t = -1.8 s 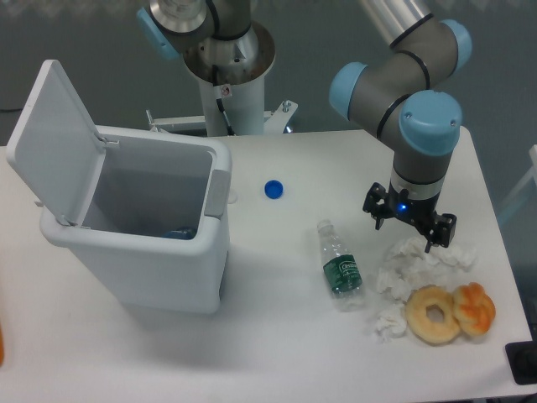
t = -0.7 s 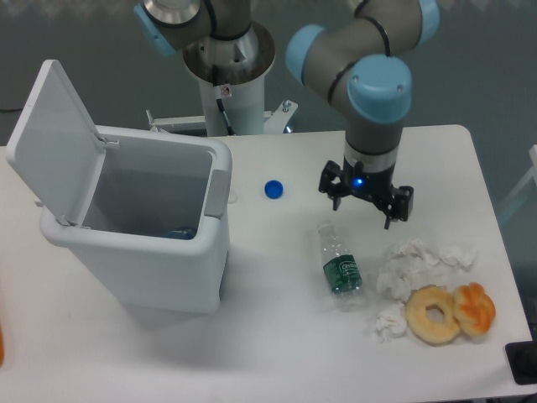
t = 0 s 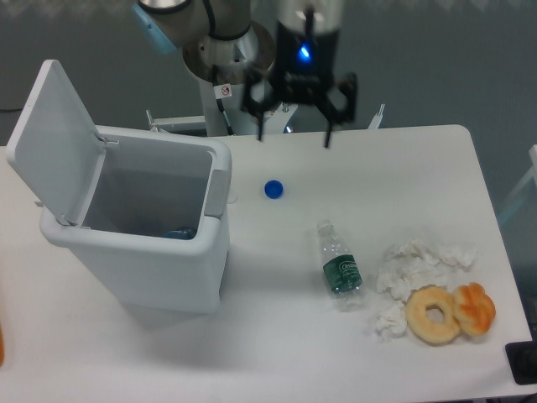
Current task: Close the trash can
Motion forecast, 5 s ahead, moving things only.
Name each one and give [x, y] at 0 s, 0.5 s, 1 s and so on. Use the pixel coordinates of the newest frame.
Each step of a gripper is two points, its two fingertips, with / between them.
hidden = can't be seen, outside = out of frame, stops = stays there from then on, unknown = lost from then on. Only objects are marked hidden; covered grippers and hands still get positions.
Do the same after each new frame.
white trash can lid: [56, 144] [56, 144] [56, 144] [56, 144] [56, 144] [56, 144] [56, 144] [60, 145] [73, 148] [85, 151] [106, 161]
gripper: [327, 143]/[266, 136] [242, 108]/[174, 99] [176, 86]/[101, 70] [123, 67]/[45, 42] [92, 73]/[15, 43] [92, 94]/[17, 64] [100, 105]/[26, 77] [113, 111]/[39, 88] [134, 114]/[60, 93] [160, 125]/[87, 107] [194, 140]/[123, 126]

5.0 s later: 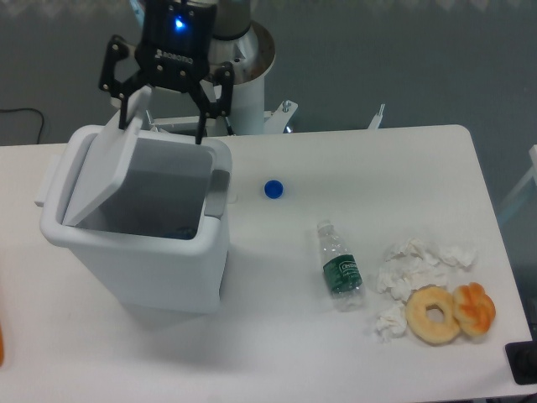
white trash can lid: [106, 161] [116, 172] [122, 176] [129, 179] [133, 182] stops
gripper: [194, 140]/[123, 126] [209, 159]/[142, 147] [229, 176]/[163, 166] [239, 183]/[175, 174] [242, 184]/[180, 175] [246, 195]/[185, 187] [247, 197]/[187, 189] [255, 199]/[195, 192] [254, 200]/[194, 192] stops

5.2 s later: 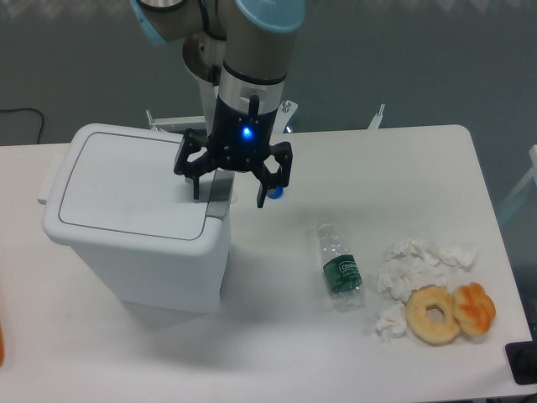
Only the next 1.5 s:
gripper: [256, 205]/[197, 199] [266, 196]/[203, 190] [352, 197]/[294, 193] [423, 221]/[372, 209]

